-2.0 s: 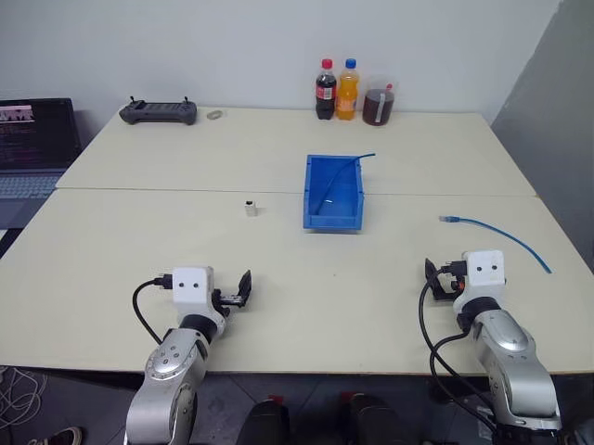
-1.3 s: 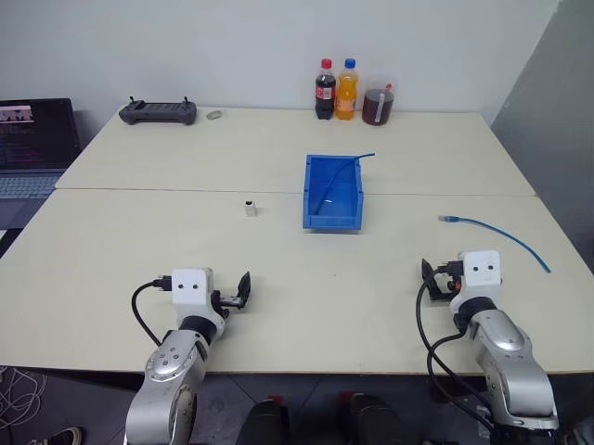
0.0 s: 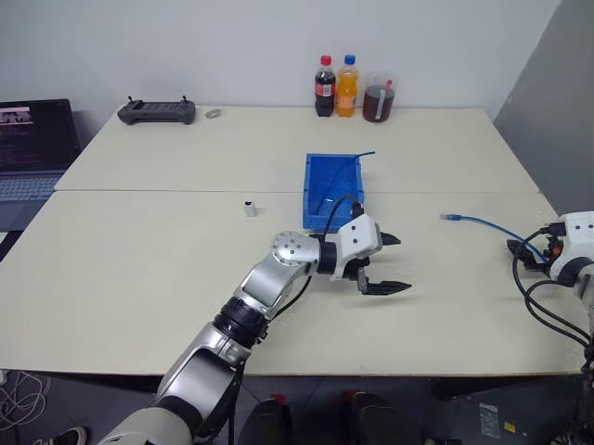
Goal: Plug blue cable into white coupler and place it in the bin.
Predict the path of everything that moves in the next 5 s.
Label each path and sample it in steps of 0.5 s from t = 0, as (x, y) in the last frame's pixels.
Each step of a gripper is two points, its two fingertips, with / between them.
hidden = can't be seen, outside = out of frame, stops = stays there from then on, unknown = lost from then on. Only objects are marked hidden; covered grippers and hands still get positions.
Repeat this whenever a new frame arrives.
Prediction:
blue network cable: (500, 234) (500, 234) (500, 234) (486, 229) (444, 210) (319, 232) (301, 266) stops
left gripper: (401, 242)/(412, 286) (406, 250)/(414, 295) (412, 249)/(420, 295) (405, 246)/(414, 289) (336, 245)/(353, 289) (259, 299)/(296, 328) (235, 298)/(278, 315) (239, 299)/(282, 315) (202, 288)/(241, 309) (231, 261)/(251, 287) (252, 275)/(257, 292)
right gripper: (507, 240)/(542, 233) (514, 253)/(548, 254) (521, 256)/(536, 254) (519, 257)/(523, 257) (492, 223)/(491, 227) (359, 240)/(358, 243) (343, 273)/(343, 277) (344, 270)/(333, 283) (368, 262)/(357, 285) (363, 260)/(358, 290) (380, 265)/(370, 294)

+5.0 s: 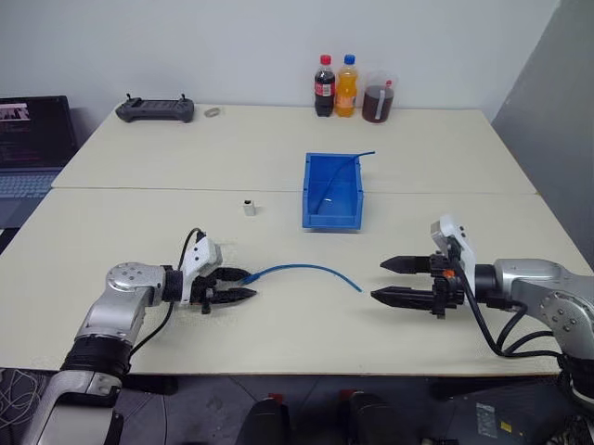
blue network cable: (300, 268) (307, 270) (371, 221) (412, 203) (419, 202) (420, 199) (423, 192) (424, 181) (430, 170) stops
left gripper: (252, 275)/(257, 292) (251, 282)/(252, 288) (309, 258)/(315, 263) (331, 261)/(337, 267) (335, 261)/(340, 266) (337, 261)/(341, 267) (336, 262)/(341, 269) (325, 261)/(336, 276) (279, 257)/(303, 280) (222, 239)/(261, 240) (230, 214)/(264, 213)
right gripper: (380, 265)/(370, 294) (381, 262)/(370, 289) (355, 258)/(343, 277) (343, 247)/(337, 257) (340, 253)/(335, 260) (340, 256)/(336, 262) (341, 256)/(338, 261) (344, 249)/(342, 254) (351, 241)/(349, 246) (349, 243)/(348, 247) (352, 238)/(350, 242)

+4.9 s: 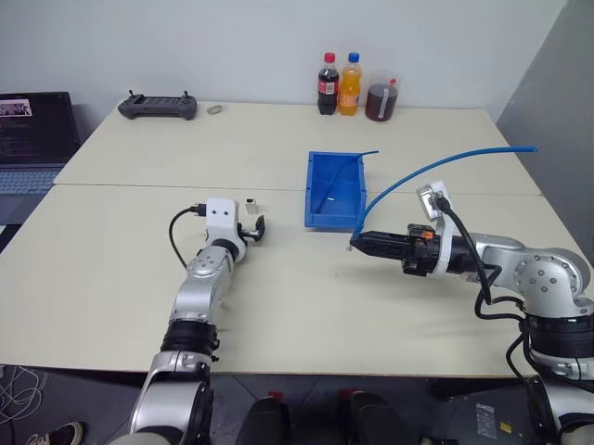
blue network cable: (429, 169) (434, 166) (432, 168) (410, 191) (384, 219) (361, 244) (346, 251) (327, 255) (336, 261) (356, 274) (365, 269)
white coupler: (251, 209) (251, 209) (247, 207) (265, 234) (288, 267) (307, 294) stops
left gripper: (228, 216)/(263, 215) (238, 207)/(267, 206) (240, 207)/(256, 207) (263, 233)/(273, 237) (292, 266)/(298, 275) (315, 292)/(317, 305) stops
right gripper: (351, 238)/(349, 243) (355, 235)/(353, 239) (355, 236)/(353, 240) (342, 249)/(340, 254) (325, 265)/(323, 271) (311, 279)/(308, 286) (306, 285)/(304, 293) (302, 288)/(301, 296) (304, 287)/(304, 295) (315, 288)/(314, 296) (319, 278)/(319, 285)

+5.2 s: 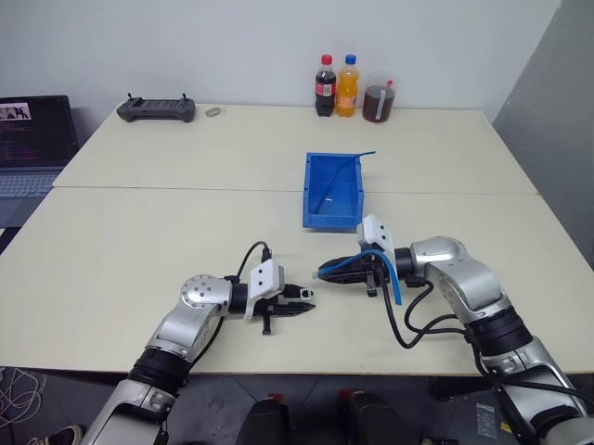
blue network cable: (369, 259) (355, 279) (351, 281) (346, 284) (338, 288) (339, 287) (342, 282) (333, 279) (354, 275) (347, 279) (346, 282)
right gripper: (318, 270)/(317, 276) (310, 283)/(310, 291) (308, 284)/(308, 294) (305, 286)/(305, 296) (307, 286)/(307, 295) (305, 286)/(305, 295) (298, 284)/(300, 293) (296, 283)/(297, 291) (306, 283)/(305, 291) (302, 285)/(302, 293) (300, 286)/(301, 295)

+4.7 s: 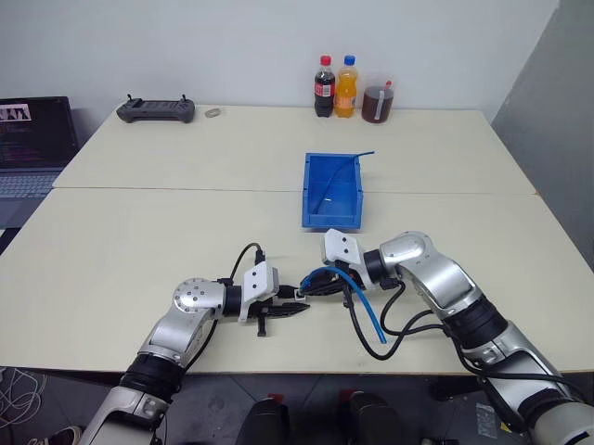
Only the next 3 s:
blue network cable: (348, 280) (345, 284) (334, 287) (325, 290) (331, 237) (336, 202) (322, 220)
white coupler: (300, 295) (299, 296) (297, 295) (296, 295) (305, 276) (325, 227) (329, 202)
left gripper: (306, 293)/(310, 306) (306, 294)/(310, 306) (304, 293)/(308, 305) (303, 293)/(306, 305) (288, 266)/(300, 290) (270, 233)/(298, 256) (265, 220)/(302, 238)
right gripper: (302, 285)/(302, 293) (299, 287)/(300, 296) (295, 288)/(296, 297) (292, 288)/(293, 298) (306, 259)/(305, 267) (329, 204)/(328, 209) (343, 165)/(342, 171)

